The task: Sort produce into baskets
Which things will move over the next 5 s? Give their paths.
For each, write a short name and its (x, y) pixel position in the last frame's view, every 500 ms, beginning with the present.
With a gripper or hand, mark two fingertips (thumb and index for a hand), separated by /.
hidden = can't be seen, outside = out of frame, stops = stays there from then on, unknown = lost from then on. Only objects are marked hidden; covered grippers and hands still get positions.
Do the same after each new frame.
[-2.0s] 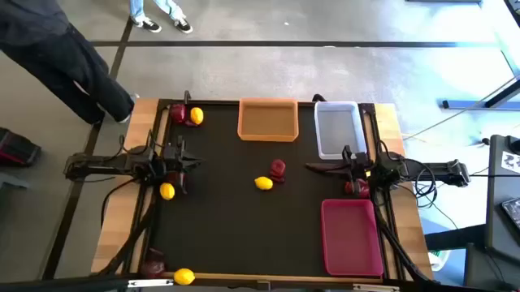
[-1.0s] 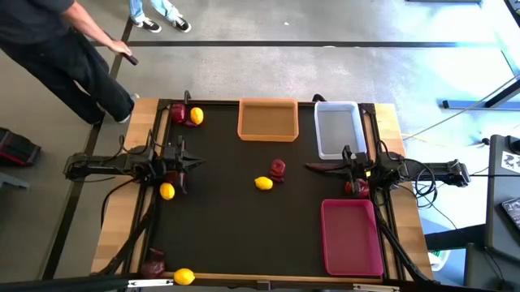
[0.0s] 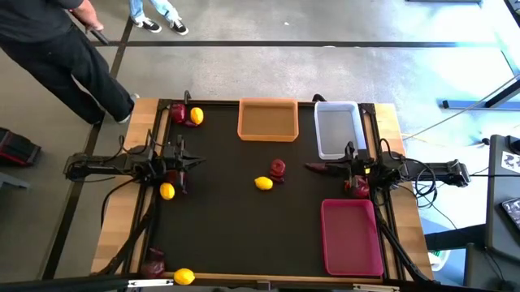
small red apple: (278, 167) (278, 167) (278, 167) (278, 167) (278, 167) (278, 167) (278, 167) (278, 167) (277, 167) (279, 165) (289, 153)
left gripper: (206, 159)/(206, 161) (206, 157)/(206, 159) (201, 151)/(201, 154) (201, 145)/(201, 151) (202, 140)/(201, 152) stops
right gripper: (324, 163)/(324, 165) (325, 158)/(325, 161) (329, 147)/(327, 156) (324, 139)/(317, 157) (308, 142)/(303, 164) (291, 149)/(289, 171) (284, 152)/(281, 174) (279, 156)/(274, 175) (278, 158)/(273, 175) (280, 157)/(275, 172) (290, 146)/(285, 160)
person's hand: (102, 26)/(97, 31) (96, 24)/(91, 28) (84, 6)/(79, 11) (81, 2)/(78, 6) (79, 1)/(76, 3) outside outside outside outside outside outside

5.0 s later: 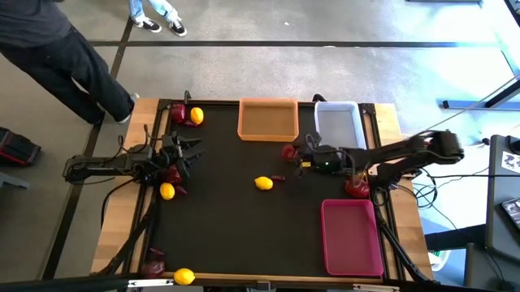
small red apple: (289, 153) (312, 126) (326, 110) (327, 111) (325, 114) stops
left gripper: (203, 140)/(204, 151) (202, 140)/(204, 151) (202, 139)/(204, 151) (201, 139)/(202, 152) (201, 139)/(202, 152) (201, 139)/(202, 152) (201, 139)/(202, 152) (204, 140)/(205, 153) (210, 142)/(211, 157) (216, 145)/(217, 161) (221, 148)/(222, 164)
right gripper: (290, 146)/(285, 160) (313, 120)/(305, 132) (328, 105)/(319, 116) (330, 106)/(320, 117) (329, 109)/(318, 120) (331, 109)/(317, 121) (334, 107)/(317, 122) (330, 111)/(315, 128) (315, 126)/(305, 145) (300, 142)/(295, 161) (288, 154)/(286, 174)

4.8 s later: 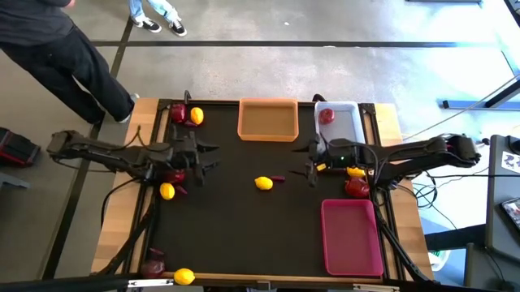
yellow lemon: (263, 183) (263, 183) (263, 183) (263, 183) (262, 177) (261, 171) (271, 127) (281, 108) (283, 109) stops
left gripper: (219, 147)/(220, 163) (224, 149)/(225, 165) (228, 152)/(229, 166) (232, 154)/(234, 168) stops
right gripper: (291, 151)/(289, 171) (283, 158)/(281, 178) (275, 166)/(272, 185) (266, 174)/(264, 191) (265, 169)/(263, 185) (263, 165)/(262, 178) (275, 121)/(270, 135) (285, 102)/(278, 115) (287, 103)/(279, 116) (289, 104)/(279, 116) (294, 99)/(279, 115)

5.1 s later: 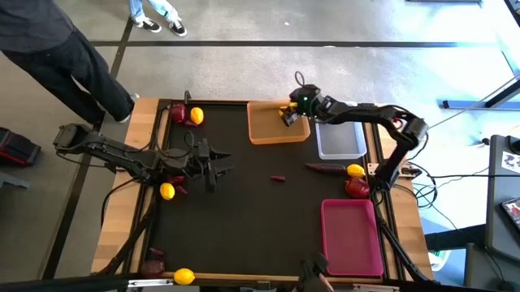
orange-yellow lemon: (197, 116) (197, 116) hidden hidden (197, 116) (197, 116) (197, 116) (198, 119) (221, 122) (242, 137) (257, 151)
left gripper: (232, 154)/(234, 168) (228, 148)/(231, 162) (220, 132)/(227, 144) (211, 118)/(223, 127) (196, 114)/(212, 121) (190, 114)/(207, 119) (190, 116)/(205, 119) (191, 118)/(205, 122) (218, 118)/(225, 128) (241, 131)/(243, 143) (256, 145)/(257, 157)
right gripper: (296, 97)/(279, 115) (287, 120)/(279, 138) (281, 136)/(275, 153) (275, 149)/(271, 165) (275, 149)/(271, 165) (276, 150)/(272, 165) (276, 150)/(272, 165) (276, 150)/(272, 165) (276, 150)/(272, 165) (273, 145)/(268, 167) (267, 143)/(262, 169)

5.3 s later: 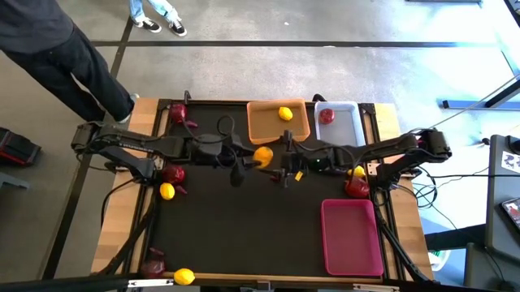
orange-yellow lemon: (262, 157) (262, 159) (268, 146) (276, 131) (282, 119) (285, 120) (287, 122) (290, 122) (294, 121) stops
left gripper: (262, 152)/(262, 164) (261, 152)/(261, 165) (248, 151)/(250, 164) (232, 149)/(236, 162) (220, 147)/(225, 161) (224, 148)/(227, 161) (227, 149)/(228, 161) (228, 150)/(228, 162) (225, 155)/(223, 169) (214, 164)/(211, 180) (203, 167)/(200, 186)
right gripper: (263, 144)/(258, 170) (261, 146)/(256, 170) (268, 135)/(261, 156) (276, 122)/(268, 138) (283, 112)/(274, 124) (287, 113)/(277, 126) (290, 115)/(279, 128) (295, 111)/(280, 127) (297, 121)/(284, 139) (291, 142)/(285, 164) (287, 151)/(283, 174)

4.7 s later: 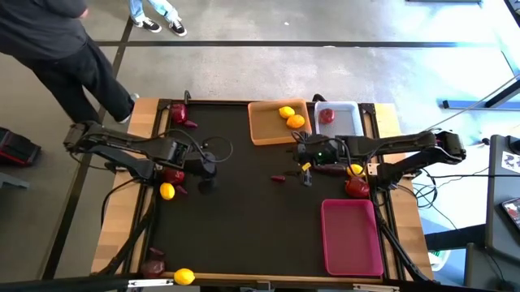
dark red pomegranate: (173, 174) (173, 174) (173, 174) (173, 174) (173, 174) (173, 174) (181, 172) (218, 165) (241, 162) (263, 160) (265, 160)
left gripper: (208, 168)/(205, 186) (198, 167)/(196, 185) (188, 166)/(187, 185) (178, 166)/(179, 185) (173, 166)/(176, 186) (172, 165)/(174, 184) (181, 163)/(181, 181) (220, 156)/(218, 174) (243, 154)/(241, 172) (264, 151)/(263, 170) (266, 151)/(265, 170)
right gripper: (287, 151)/(283, 174) (287, 151)/(283, 174) (287, 151)/(283, 174) (287, 151)/(283, 174) (287, 151)/(283, 174) (287, 151)/(283, 174) (287, 151)/(283, 174) (286, 151)/(282, 174) (277, 151)/(273, 174) (269, 151)/(265, 174) (265, 152)/(261, 174)

